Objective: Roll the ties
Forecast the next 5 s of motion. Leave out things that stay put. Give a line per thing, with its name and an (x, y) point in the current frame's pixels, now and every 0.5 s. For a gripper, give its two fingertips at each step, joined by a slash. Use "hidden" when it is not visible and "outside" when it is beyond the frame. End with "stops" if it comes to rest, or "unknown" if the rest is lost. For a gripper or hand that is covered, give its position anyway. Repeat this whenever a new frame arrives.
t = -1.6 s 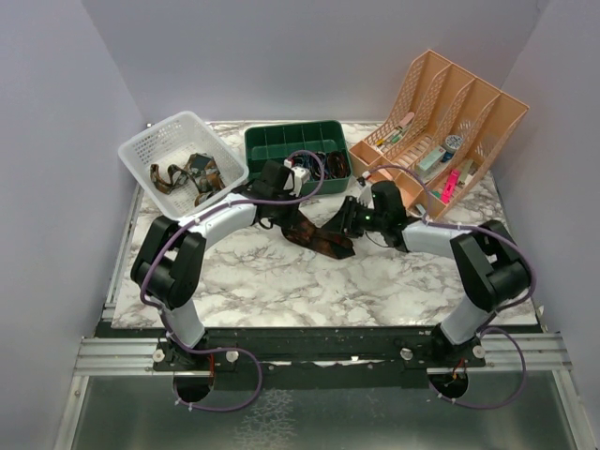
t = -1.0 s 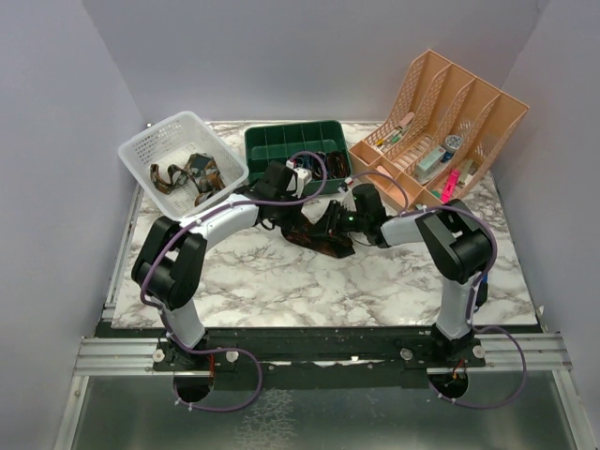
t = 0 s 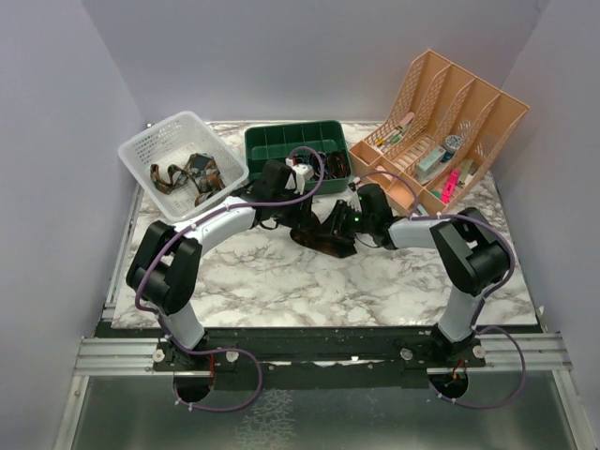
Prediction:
dark brown patterned tie: (320, 236) (327, 240) (336, 245) (348, 252) (352, 255) (356, 257) stops
robot's left gripper: (300, 222)/(313, 226) (306, 225)/(318, 229) (321, 225)/(332, 231) (337, 234)/(348, 241) (346, 236)/(357, 243) (354, 243)/(364, 251) (364, 252)/(375, 259) (371, 256)/(383, 263) (365, 233)/(382, 242) (316, 221)/(337, 228) (307, 221)/(331, 226)
robot's right gripper: (314, 233)/(319, 235) (328, 236)/(333, 238) (356, 244)/(362, 246) (371, 244)/(377, 246) (372, 262)/(376, 263) (378, 260)/(383, 262) (409, 246)/(417, 250) (407, 251)/(414, 255) (381, 246)/(387, 248) (352, 240)/(358, 242) (350, 245)/(356, 247)

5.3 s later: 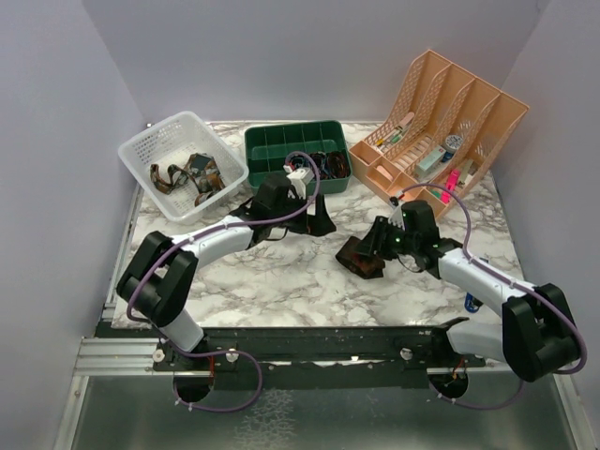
dark brown patterned tie: (360, 258) (361, 258) (361, 259) (361, 259) (360, 260) (361, 260) (362, 261) (359, 264) (354, 268) (350, 270) (348, 273)
robot's left gripper: (312, 223)/(335, 228) (324, 229)/(345, 235) (337, 239)/(356, 246) (342, 249)/(358, 254) (347, 254)/(358, 257) (351, 256)/(356, 257) (350, 257)/(354, 259) (348, 257)/(352, 260) (344, 262)/(346, 265) (341, 265)/(342, 268) (339, 265)/(340, 268)
robot's right gripper: (355, 249)/(362, 251) (360, 255)/(368, 256) (363, 258)/(371, 259) (364, 260)/(372, 260) (365, 262)/(373, 263) (366, 261)/(375, 261) (365, 240)/(388, 244) (360, 257)/(378, 256) (357, 252)/(373, 246) (350, 263)/(361, 257) (343, 268)/(352, 260)

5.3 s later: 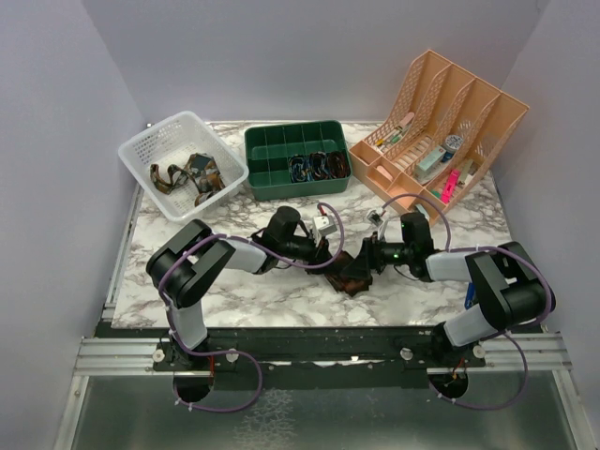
dark brown patterned tie: (347, 274) (346, 274) (344, 272) (343, 268) (334, 260) (329, 265) (323, 269) (319, 272) (311, 251) hidden hidden
robot's left gripper: (339, 266)/(339, 269) (338, 266)/(339, 269) (336, 266)/(337, 268) (327, 240)/(340, 259) (267, 211)/(293, 214) (245, 213)/(274, 211) (246, 217)/(274, 215) (246, 217)/(274, 214) (230, 220)/(259, 214) (209, 235)/(237, 221) (205, 233)/(234, 219)
robot's right gripper: (342, 273)/(350, 266) (341, 272)/(348, 267) (339, 270)/(340, 269) (338, 266)/(340, 265) (329, 261)/(331, 259) (320, 268)/(330, 260) (315, 272)/(326, 263) (314, 271)/(318, 267) (305, 245)/(308, 243) (283, 178)/(287, 176) (279, 150)/(283, 149)

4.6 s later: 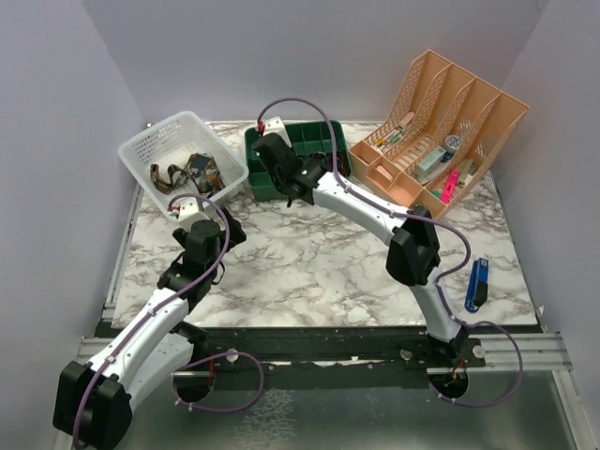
robot's left gripper: (208, 236)/(236, 222) (205, 233)/(234, 219) (205, 233)/(233, 219) (206, 233)/(234, 220) (206, 233)/(234, 220) (206, 233)/(234, 219) (208, 232)/(237, 219) (210, 232)/(238, 220) (213, 230)/(241, 218) (232, 203)/(262, 197) (279, 154)/(298, 154)
robot's right gripper: (282, 170)/(286, 168) (277, 150)/(281, 149) (270, 155)/(274, 154) (281, 160)/(285, 159) (280, 167)/(284, 167) (279, 171)/(283, 170) (278, 173)/(282, 172) (269, 171)/(286, 166) (271, 163)/(292, 157) (298, 169)/(307, 167) (337, 190)/(343, 189)

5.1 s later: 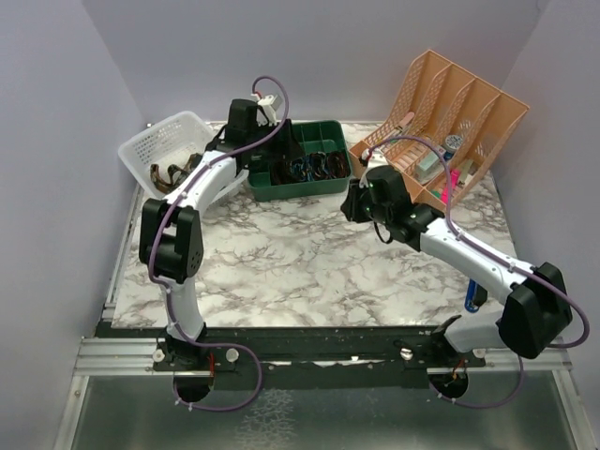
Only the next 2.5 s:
robot's left gripper: (286, 152)/(303, 152) (287, 157)/(300, 157) (284, 155)/(295, 155) (281, 152)/(298, 153) (261, 139)/(287, 145) (190, 161)/(226, 157)
robot's right gripper: (343, 207)/(349, 206) (349, 226)/(355, 226) (346, 231)/(352, 230) (341, 228)/(353, 226) (359, 188)/(392, 187) (390, 156)/(425, 158)

